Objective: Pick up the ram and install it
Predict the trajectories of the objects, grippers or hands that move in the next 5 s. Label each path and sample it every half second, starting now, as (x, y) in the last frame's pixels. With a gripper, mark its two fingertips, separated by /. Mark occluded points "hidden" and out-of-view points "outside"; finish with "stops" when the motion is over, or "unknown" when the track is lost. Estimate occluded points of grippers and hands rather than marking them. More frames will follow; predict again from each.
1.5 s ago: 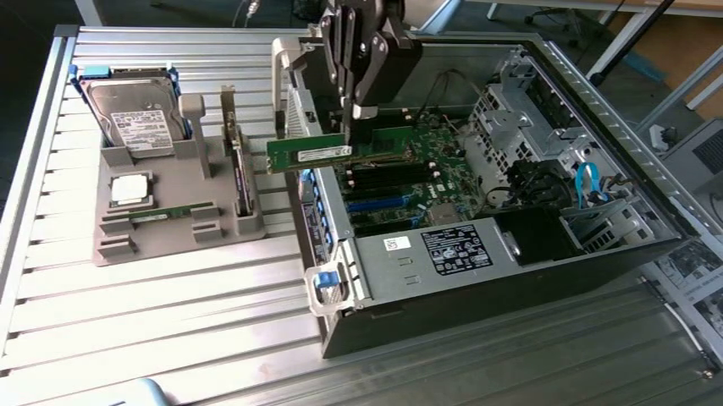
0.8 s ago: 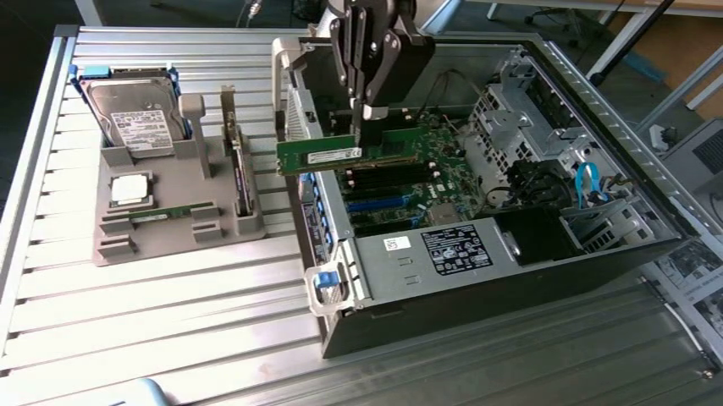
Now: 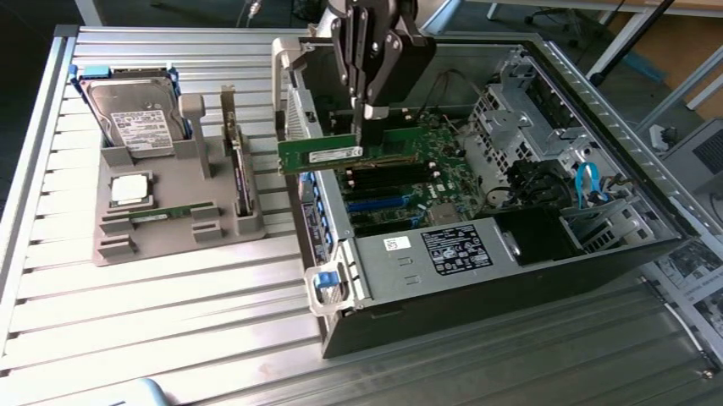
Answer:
green RAM stick: (351, 151) (349, 147) (347, 143) (344, 139) (342, 135) (340, 131) (338, 126) (337, 121) (335, 115) (333, 111) (331, 106)
gripper: (364, 142)/(365, 143) (361, 138)/(362, 140) (359, 136)/(360, 137) (356, 132)/(358, 134) (353, 127)/(355, 129) (352, 124)/(353, 126) (349, 119)/(350, 121) (347, 115)/(348, 117) (344, 109)/(345, 111) (342, 104)/(343, 106) (341, 100)/(342, 102)

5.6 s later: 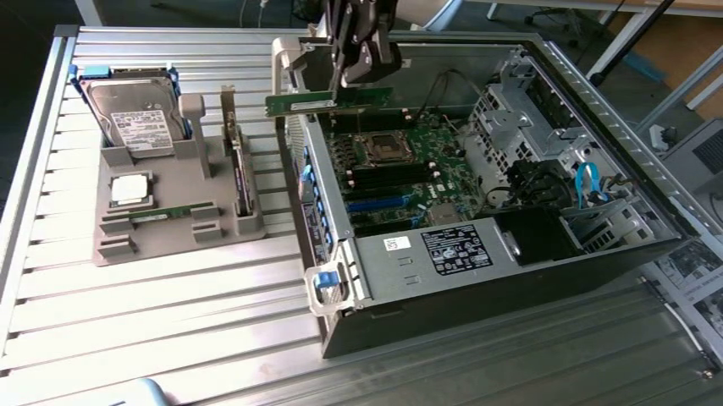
green RAM stick: (331, 103) (334, 102) (338, 102) (343, 101) (346, 101) (350, 101) (354, 101) (358, 101) (363, 100) (366, 100) (369, 100)
gripper: (340, 96)/(341, 98) (344, 96)/(346, 98) (349, 96)/(350, 98) (353, 96)/(354, 98) (356, 95)/(357, 98) (359, 95)/(361, 98) (363, 95)/(364, 97) (367, 95)/(368, 97) (372, 95)/(374, 97) (376, 95)/(377, 97) (378, 94)/(379, 97)

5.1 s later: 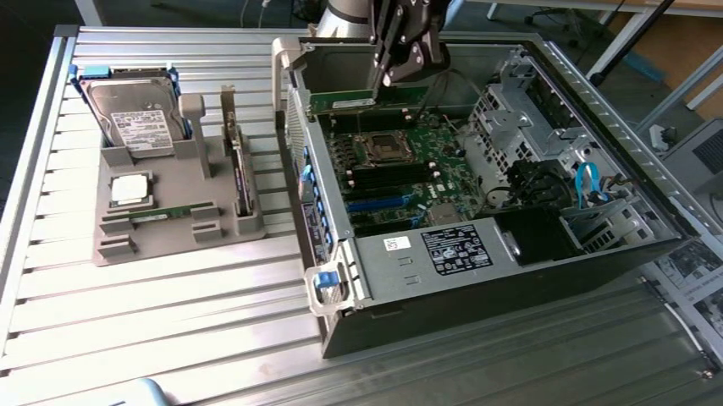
green RAM stick: (369, 100) (372, 100) (375, 100) (378, 100) (382, 100) (385, 100) (387, 100) (390, 100) (393, 99) (396, 99) (400, 99)
gripper: (379, 94)/(380, 97) (382, 94)/(384, 96) (386, 94)/(387, 96) (390, 94)/(391, 96) (393, 94)/(394, 96) (395, 94)/(397, 96) (398, 94)/(399, 96) (401, 93)/(402, 96) (404, 93)/(405, 95) stops

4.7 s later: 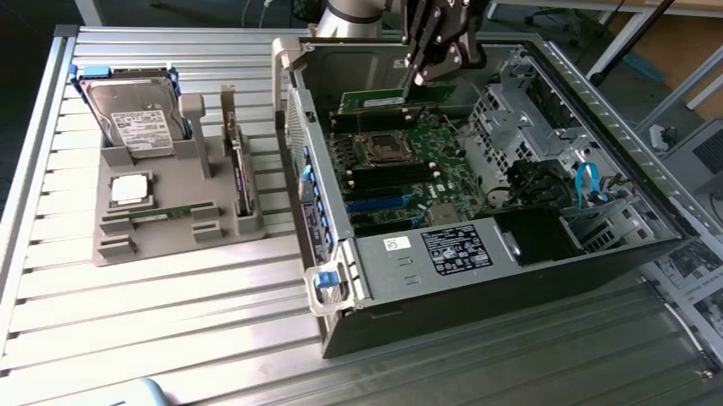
green RAM stick: (398, 99) (401, 99) (405, 99) (408, 99) (412, 98) (416, 98) (418, 98) (421, 98) (424, 98) (427, 98) (430, 98)
gripper: (408, 93)/(409, 95) (411, 93)/(412, 95) (415, 92)/(416, 95) (419, 92)/(420, 94) (422, 92)/(423, 94) (426, 92)/(427, 94) (428, 92)/(429, 94) (431, 91)/(432, 93) (433, 91)/(435, 93) (437, 91)/(438, 93) (441, 91)/(442, 93)

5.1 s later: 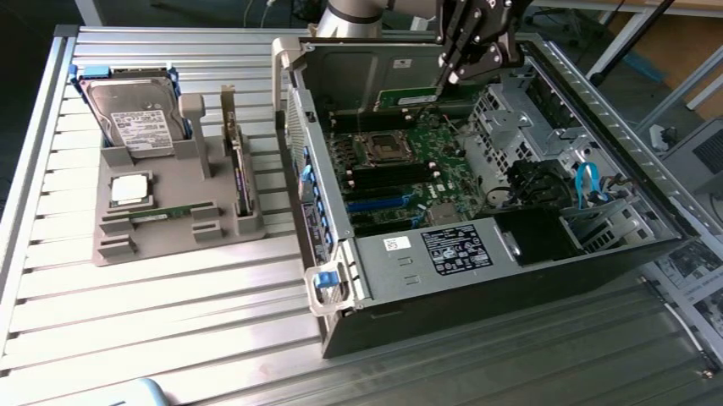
green RAM stick: (430, 98) (435, 97) (439, 97) (443, 97) (447, 97) (449, 97) (452, 97) (455, 96) (458, 96) (462, 96) (465, 96)
gripper: (441, 91)/(443, 93) (446, 91)/(447, 93) (449, 90)/(451, 92) (454, 90)/(455, 92) (458, 90)/(459, 92) (460, 90)/(462, 92) (463, 90)/(464, 92) (466, 90)/(467, 92) (469, 90)/(471, 92) (473, 89)/(474, 91) (476, 89)/(478, 91)

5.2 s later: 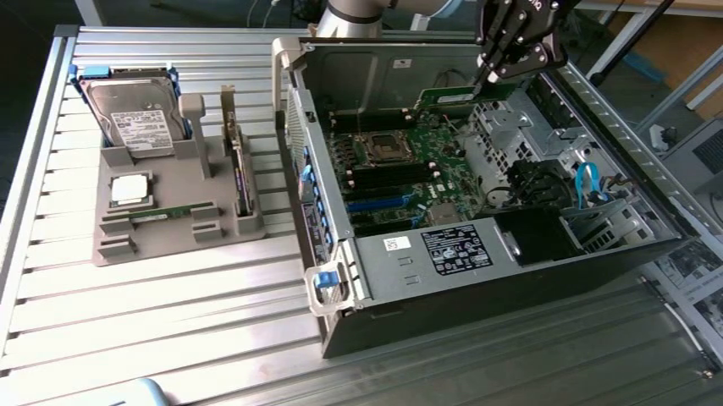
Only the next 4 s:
green RAM stick: (467, 96) (470, 96) (475, 95) (482, 94) stops
gripper: (478, 89)/(479, 91) (482, 89)/(483, 91) (487, 88)/(488, 90) (495, 87)/(496, 89) stops

